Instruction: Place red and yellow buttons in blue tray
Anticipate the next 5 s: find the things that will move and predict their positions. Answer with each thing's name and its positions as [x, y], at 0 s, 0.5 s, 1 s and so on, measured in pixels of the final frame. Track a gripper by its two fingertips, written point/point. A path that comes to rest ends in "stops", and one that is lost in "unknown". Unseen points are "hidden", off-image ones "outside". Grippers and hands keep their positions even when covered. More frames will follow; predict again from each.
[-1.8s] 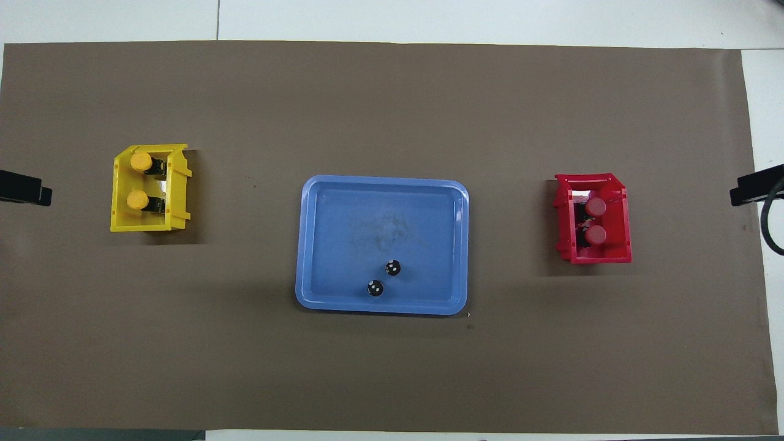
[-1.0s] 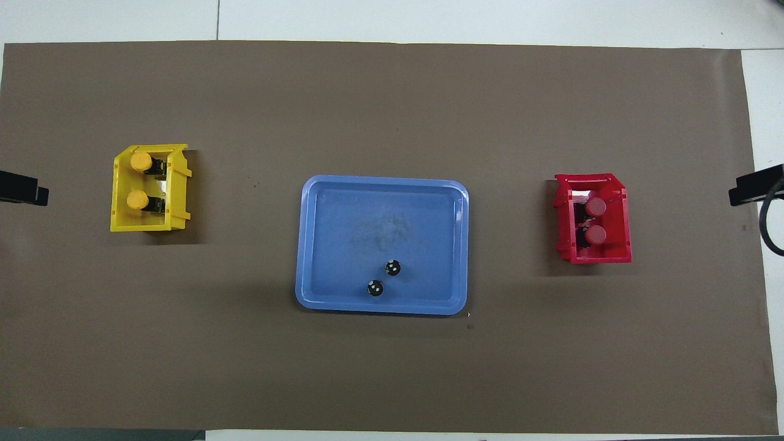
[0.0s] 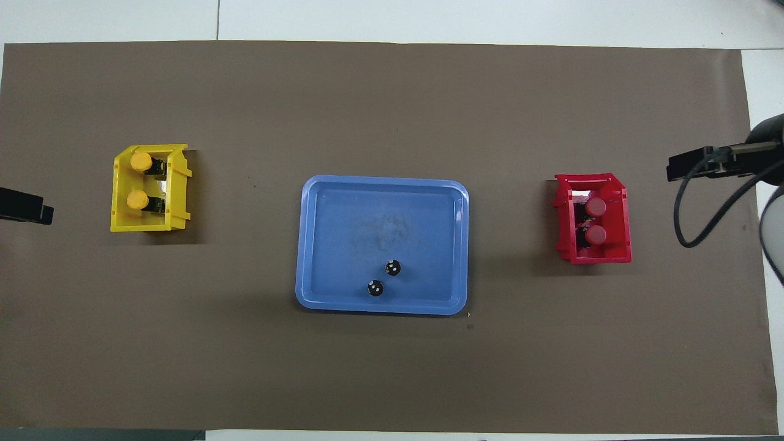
yellow push button: [147, 163] hidden hidden [147, 163] [147, 163] [147, 163] [147, 163] [140, 157] [119, 145] [143, 137] [205, 146]
robot's left gripper: [55, 211]/outside [212, 204]/[153, 206] [283, 219]/[231, 220] [170, 155]/[120, 158] [157, 138]/[120, 140] [148, 138]/[112, 141] [157, 148]/[122, 151] [152, 151]/[133, 152] [122, 129]/[101, 131] [133, 120]/[110, 123] [222, 133]/[200, 137]
robot's right gripper: [712, 167]/[650, 170] [642, 177]/[595, 178] [618, 192]/[583, 192] [614, 198]/[581, 198] [610, 200]/[577, 200] [606, 202]/[580, 202] [604, 203]/[584, 203] [617, 168]/[594, 169] [499, 161]/[476, 159] [416, 200]/[396, 197] [409, 214]/[388, 211]

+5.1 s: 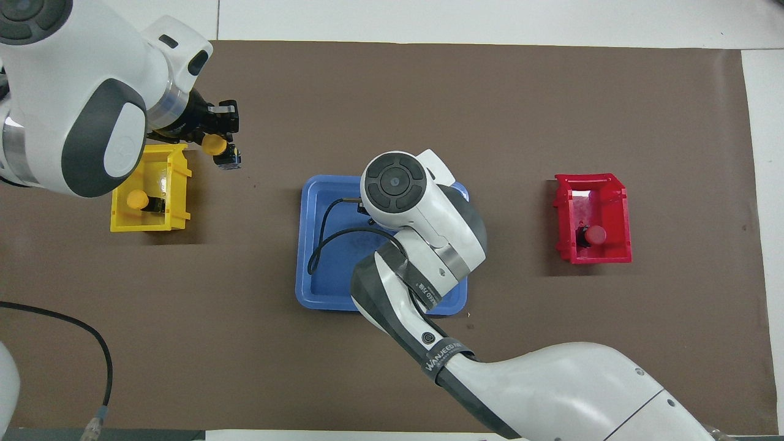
yellow push button: [220, 149] [296, 185] [337, 209] hidden [341, 205] stops
red push button: [592, 235] hidden hidden [592, 235] [592, 235] hidden hidden hidden hidden [494, 188] [437, 212]
robot's left gripper: [231, 136]/[209, 140] [306, 167]/[286, 172] [349, 200]/[330, 204] [357, 199]/[322, 207] [320, 191]/[269, 198] [148, 162]/[89, 162] [69, 166]/[6, 163] [65, 166]/[2, 164] [64, 161]/[1, 158] [126, 162]/[82, 160] [146, 185]/[112, 184]
robot's right gripper: [413, 216]/[389, 214] [502, 178]/[460, 173] [606, 186]/[563, 184] [613, 210]/[576, 210] [612, 222]/[577, 221] [617, 224]/[584, 224] [614, 229]/[582, 229] [605, 233]/[585, 233] [631, 205]/[608, 205] [510, 181]/[486, 180] [453, 210]/[433, 209]

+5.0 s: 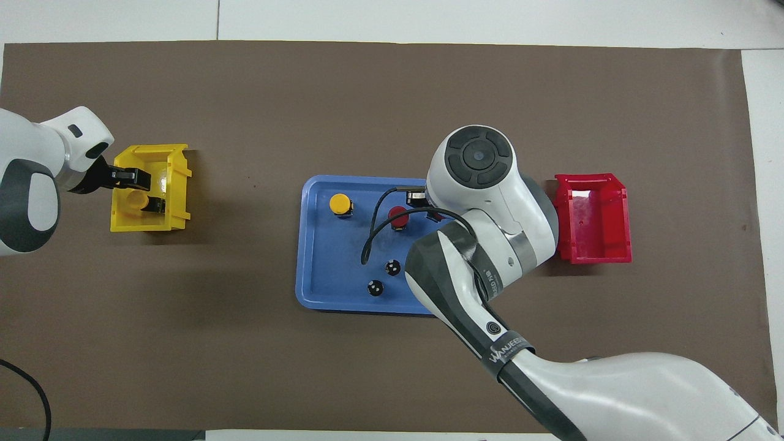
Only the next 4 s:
yellow push button: [145, 201] [145, 201] [140, 195] [196, 168] [261, 194] [314, 225] [318, 234] stops
robot's left gripper: [145, 184]/[112, 183] [152, 192]/[119, 192] [147, 192]/[127, 193] [179, 150]/[155, 150] [286, 189]/[266, 191] [326, 221]/[306, 223] [325, 228]/[305, 230] [332, 224]/[286, 229] [227, 182]/[171, 181]
robot's right gripper: [453, 209]/[433, 208] [457, 219]/[433, 218] [496, 188]/[447, 182] [658, 156]/[596, 143] outside/[723, 181] outside/[736, 189] stops

